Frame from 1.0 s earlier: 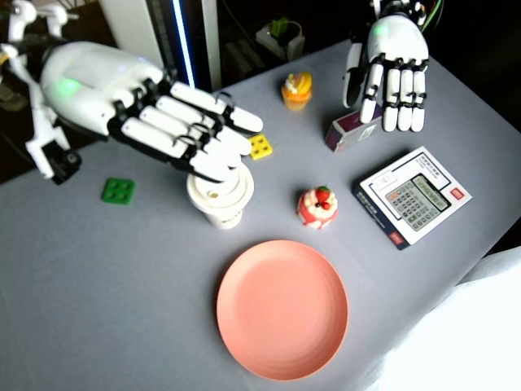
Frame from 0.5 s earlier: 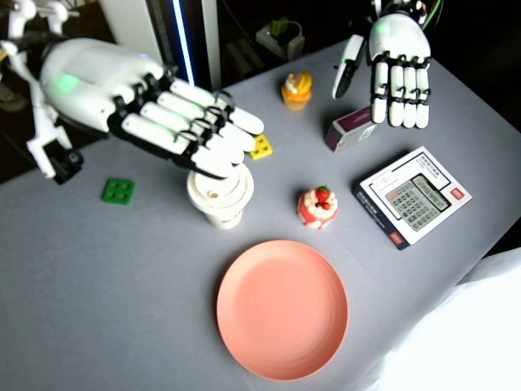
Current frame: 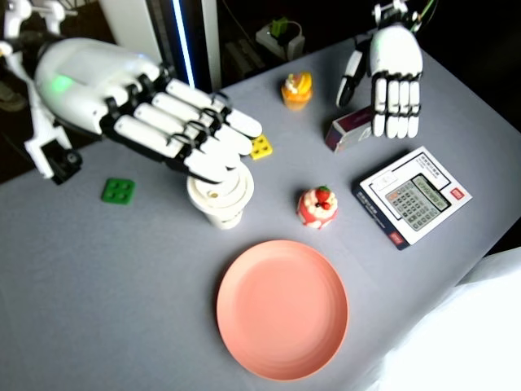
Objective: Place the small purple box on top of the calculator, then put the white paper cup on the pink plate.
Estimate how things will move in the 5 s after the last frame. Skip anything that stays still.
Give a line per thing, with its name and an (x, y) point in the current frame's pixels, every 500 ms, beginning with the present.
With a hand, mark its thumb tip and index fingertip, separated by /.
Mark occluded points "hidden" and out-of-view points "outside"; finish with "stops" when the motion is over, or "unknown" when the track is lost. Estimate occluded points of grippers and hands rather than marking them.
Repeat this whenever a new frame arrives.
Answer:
small purple box: (355, 128) (349, 121) (370, 122) (414, 148) (415, 176) (414, 184) stops
white paper cup: (221, 194) (221, 194) (221, 194) (221, 194) (221, 194) (221, 194) (221, 194) (221, 194) (221, 194) (221, 194) (246, 212)
left robot hand: (202, 125)/(259, 131) (202, 125)/(260, 131) (203, 126)/(260, 132) (206, 126)/(263, 131) (208, 127)/(264, 132) (209, 128)/(263, 133) (214, 131)/(266, 135) (224, 151)/(269, 165) (234, 166)/(281, 191) (233, 173)/(266, 202) (256, 190)/(294, 229)
right robot hand: (340, 105)/(378, 134) (343, 107)/(358, 134) (362, 112)/(377, 138) (399, 143)/(424, 163) (399, 169)/(434, 193) (389, 168)/(451, 208) (392, 140)/(462, 164) (396, 120)/(473, 134) (399, 119)/(474, 130) (400, 117)/(474, 125) (395, 117)/(467, 126)

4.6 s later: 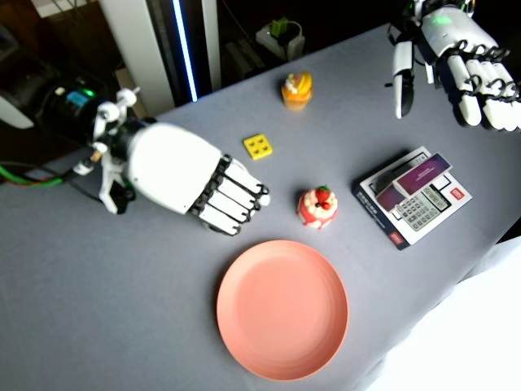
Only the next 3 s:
white paper cup: (221, 194) (252, 217) (283, 239) (284, 289) (281, 289) (285, 287) (285, 287)
left robot hand: (233, 174)/(261, 204) (262, 194)/(302, 235) (291, 214)/(342, 266) (290, 257)/(335, 330) (288, 251)/(348, 332) (288, 230)/(358, 309) (281, 217)/(359, 291)
right robot hand: (400, 116)/(474, 124) (394, 118)/(465, 126) (389, 119)/(457, 129) (382, 121)/(452, 126) (381, 118)/(455, 122) (381, 119)/(451, 124) (381, 121)/(449, 126)

